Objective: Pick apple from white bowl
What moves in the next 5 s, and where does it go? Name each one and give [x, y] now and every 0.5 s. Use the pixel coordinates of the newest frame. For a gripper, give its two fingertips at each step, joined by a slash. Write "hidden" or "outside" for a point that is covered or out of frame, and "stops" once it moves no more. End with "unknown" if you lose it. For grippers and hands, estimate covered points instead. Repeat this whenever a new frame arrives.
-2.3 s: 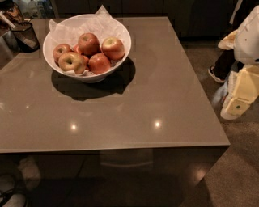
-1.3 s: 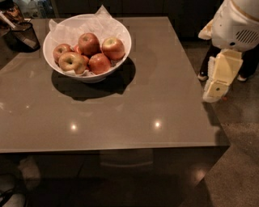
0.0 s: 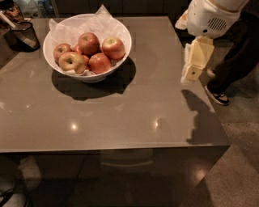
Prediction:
robot gripper: [185, 82]/[176, 26] [177, 76]/[169, 22] [169, 69]/[162, 18] [160, 62]/[153, 13] [149, 55]/[143, 6] [141, 50]/[135, 1] [135, 48]/[129, 1] [129, 45]/[125, 5] [123, 45]/[120, 9] [118, 47]/[115, 14] [113, 48]/[110, 18]

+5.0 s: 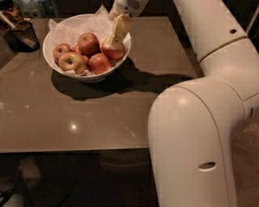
robot gripper: [113, 48]/[110, 18] [113, 49]/[110, 22] [113, 50]/[110, 25] [113, 51]/[110, 28] [113, 53]/[111, 31] [113, 54]/[111, 32] [115, 56]/[113, 35] [114, 58]/[113, 37] [114, 58]/[113, 38] stops

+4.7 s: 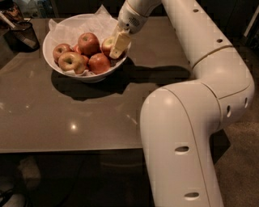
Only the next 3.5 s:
red-yellow apple: [113, 48] [113, 47] [113, 42] [113, 39] [112, 40] [111, 37] stops
robot gripper: [113, 57]/[113, 40] [113, 56]/[113, 38] [113, 52]/[113, 34] [113, 49]/[112, 31] [113, 50]/[112, 32] [112, 48]/[111, 27] [112, 46]/[110, 24] [113, 48]/[110, 24]

